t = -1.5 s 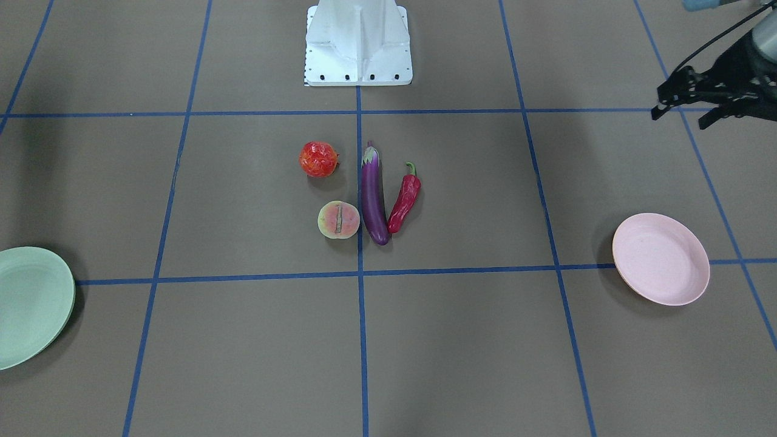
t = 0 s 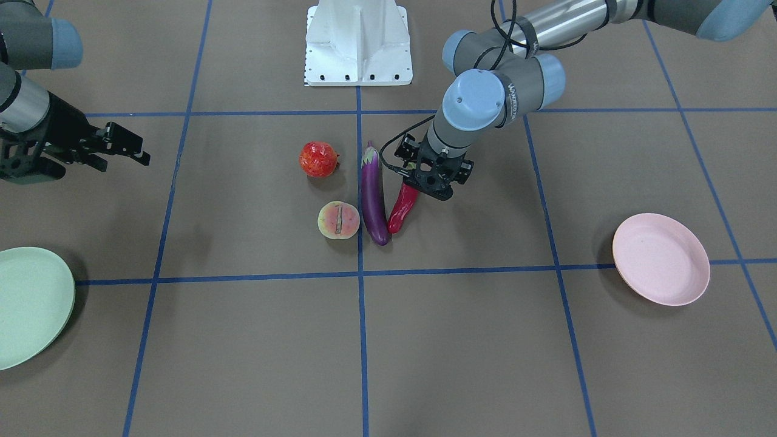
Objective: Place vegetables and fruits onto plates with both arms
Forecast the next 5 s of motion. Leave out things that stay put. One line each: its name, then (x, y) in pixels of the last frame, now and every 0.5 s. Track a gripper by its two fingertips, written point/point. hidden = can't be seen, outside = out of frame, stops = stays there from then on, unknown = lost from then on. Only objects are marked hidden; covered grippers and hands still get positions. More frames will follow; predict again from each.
red chili pepper: (404, 202) (404, 202) (404, 202) (457, 202) (537, 203) (591, 203) (629, 203) (633, 204) (635, 205) (641, 218) (650, 241)
red pomegranate: (318, 159) (318, 159) (318, 159) (318, 159) (318, 159) (318, 159) (318, 159) (318, 159) (318, 159) (296, 166) (259, 179)
robot's left gripper: (443, 181)/(407, 165) (429, 189)/(395, 173) (423, 199)/(394, 186) (425, 199)/(410, 192) (523, 190)/(506, 186) (620, 189)/(603, 187) (634, 190)/(617, 188) (635, 190)/(618, 188) (636, 190)/(619, 188) (651, 199)/(634, 199) (666, 235)/(650, 236)
robot's right gripper: (148, 162)/(108, 168) (173, 159)/(133, 164) (175, 158)/(136, 164) (186, 158)/(147, 163) (246, 157)/(208, 157) (312, 142)/(276, 141) (329, 143)/(292, 143) (335, 156)/(298, 155) (334, 158)/(301, 157) (333, 156)/(303, 156) (300, 170)/(268, 167)

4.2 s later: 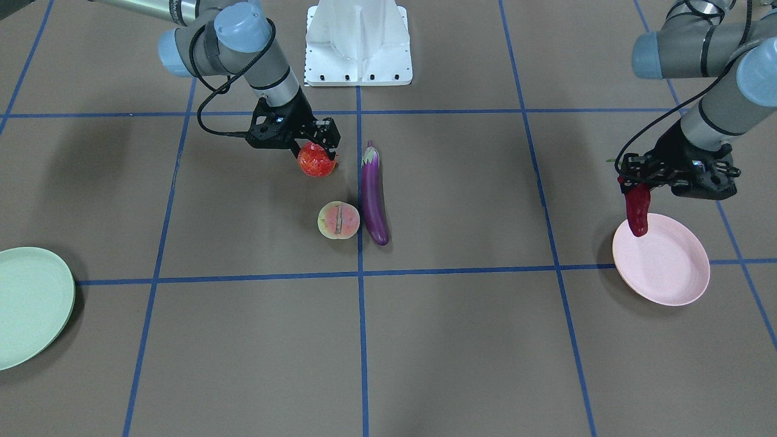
red chili pepper: (636, 205) (645, 227) (654, 250) (657, 257) stops
purple eggplant: (374, 195) (374, 195) (374, 195) (374, 195) (374, 195) (374, 195) (374, 195) (374, 195) (381, 204) (456, 222) (563, 231)
red pomegranate: (318, 159) (281, 171) (245, 184) (165, 221) hidden hidden hidden hidden (18, 263) stops
robot's left gripper: (640, 192)/(623, 190) (660, 210)/(644, 211) (668, 247)/(648, 248) (662, 251)/(619, 256) (549, 221)/(506, 223) (431, 189)/(388, 189) (381, 187)/(340, 187) (385, 190)/(350, 190) (377, 194)/(360, 194) (466, 215)/(448, 215) (575, 224)/(558, 225)
robot's right gripper: (333, 158)/(303, 157) (325, 159)/(294, 158) (277, 178)/(244, 174) (192, 216)/(157, 213) (65, 269)/(26, 267) outside outside outside (9, 284)/outside (136, 245)/(94, 243) (237, 209)/(197, 206)

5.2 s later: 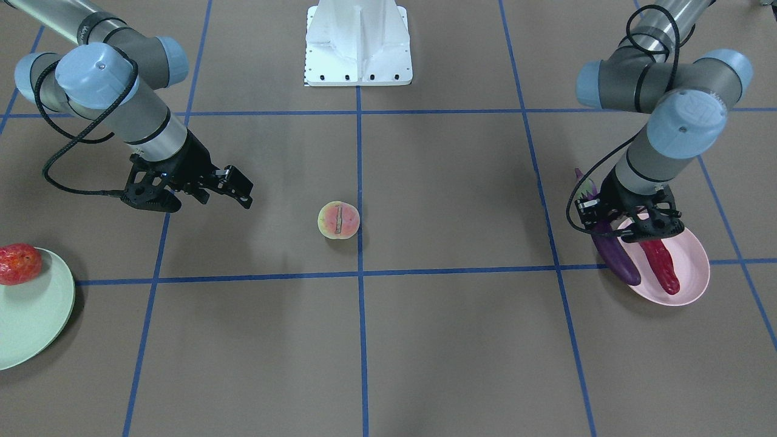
red chili pepper: (657, 257) (662, 255) (670, 250) stops
purple eggplant: (607, 235) (628, 241) (641, 248) stops
yellow-pink peach: (339, 220) (339, 220) (339, 220) (339, 220) (339, 220) (339, 220) (339, 220) (331, 224) (322, 229) (199, 261) (67, 295)
robot's left gripper: (603, 224)/(586, 226) (651, 234)/(634, 238) (671, 235)/(631, 242) (669, 229)/(624, 238) (651, 211)/(606, 220) (649, 207)/(603, 216) (648, 205)/(602, 214) (646, 201)/(601, 210) (646, 197)/(600, 206) (645, 186)/(598, 195) (644, 179)/(596, 187)
robot's right gripper: (248, 206)/(209, 202) (256, 201)/(216, 197) (291, 192)/(253, 188) (331, 196)/(293, 192) (342, 213)/(304, 205) (350, 223)/(314, 211) (355, 225)/(321, 212) (355, 224)/(324, 213) (342, 233)/(311, 220) (219, 277)/(185, 264) (57, 315)/(19, 303)

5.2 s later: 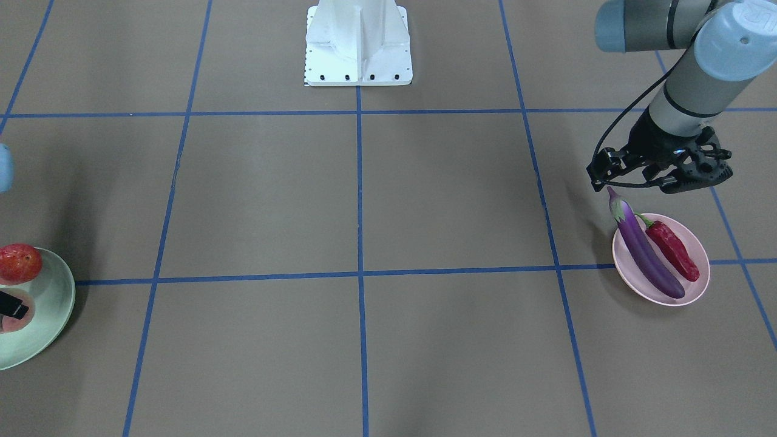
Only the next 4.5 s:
robot's left gripper: (643, 178)/(596, 187) (643, 177)/(596, 186) (664, 158)/(615, 163) (742, 145)/(690, 140) outside/(756, 129) outside/(775, 125) outside/(773, 119) stops
robot's right gripper: (25, 314)/outside (14, 309)/outside outside outside outside outside outside outside outside outside

